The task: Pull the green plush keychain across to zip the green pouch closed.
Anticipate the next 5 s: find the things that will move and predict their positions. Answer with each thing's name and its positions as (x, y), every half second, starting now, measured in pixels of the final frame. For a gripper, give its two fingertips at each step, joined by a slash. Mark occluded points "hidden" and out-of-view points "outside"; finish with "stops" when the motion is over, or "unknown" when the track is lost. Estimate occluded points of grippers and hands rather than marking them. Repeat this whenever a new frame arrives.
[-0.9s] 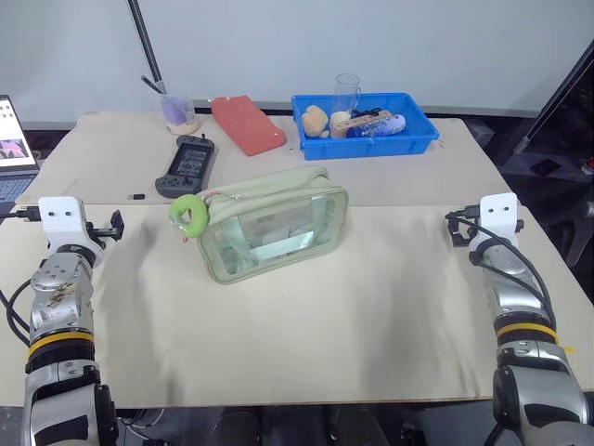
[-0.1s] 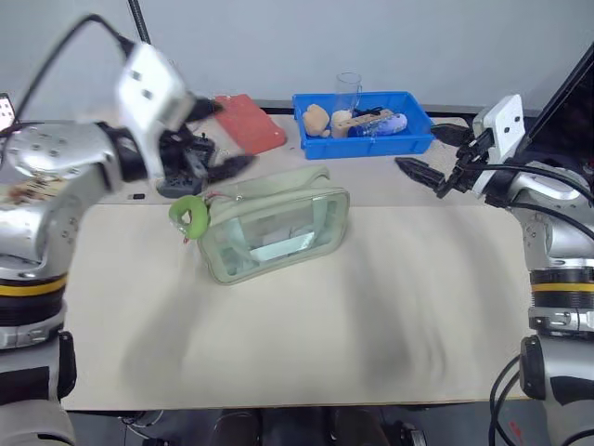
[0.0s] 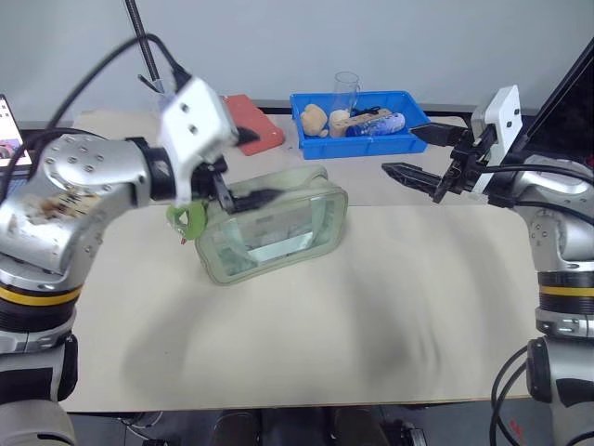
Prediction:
green pouch with clear window: (272, 225) (279, 224) (288, 223) (290, 229) (287, 230) stops
green plush ring keychain: (188, 216) hidden hidden (212, 188) hidden (208, 191) (206, 194) (205, 194) (209, 190) (239, 190) (269, 191)
left gripper: (284, 192)/(259, 137) (280, 205)/(268, 179) (278, 211)/(275, 203) (282, 222)/(282, 205) (309, 248)/(316, 190) (280, 230)/(278, 170) (220, 217)/(199, 181) (211, 215)/(185, 187) (203, 204)/(195, 195) (230, 209)/(226, 189) (257, 219)/(251, 174)
right gripper: (381, 166)/(409, 130) (364, 183)/(386, 138) (356, 200)/(374, 150) (354, 225)/(367, 178) (358, 239)/(368, 208) (358, 231)/(362, 222) (358, 223)/(362, 218) stops

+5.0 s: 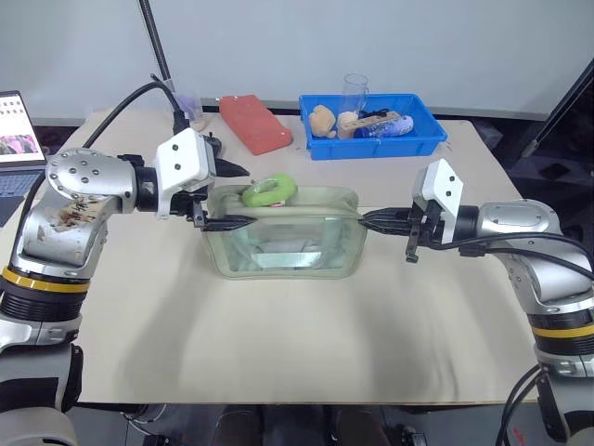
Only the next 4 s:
green plush ring keychain: (269, 191) (269, 191) (269, 191) (271, 191) (272, 190) (297, 166) (384, 198) (377, 244) (362, 257)
left gripper: (257, 219)/(251, 174) (237, 225)/(229, 199) (222, 230)/(213, 219) (223, 229)/(214, 219) (225, 229)/(215, 218) (226, 228)/(217, 217) (221, 225)/(212, 215) (220, 223)/(211, 214) (192, 204)/(174, 175)
right gripper: (358, 220)/(362, 216) (359, 223)/(362, 216) (367, 223)/(372, 206) (296, 204)/(309, 173) (269, 192)/(281, 170) (300, 157)/(303, 153) (386, 194)/(391, 190) (373, 239)/(376, 234) (387, 197)/(403, 166)

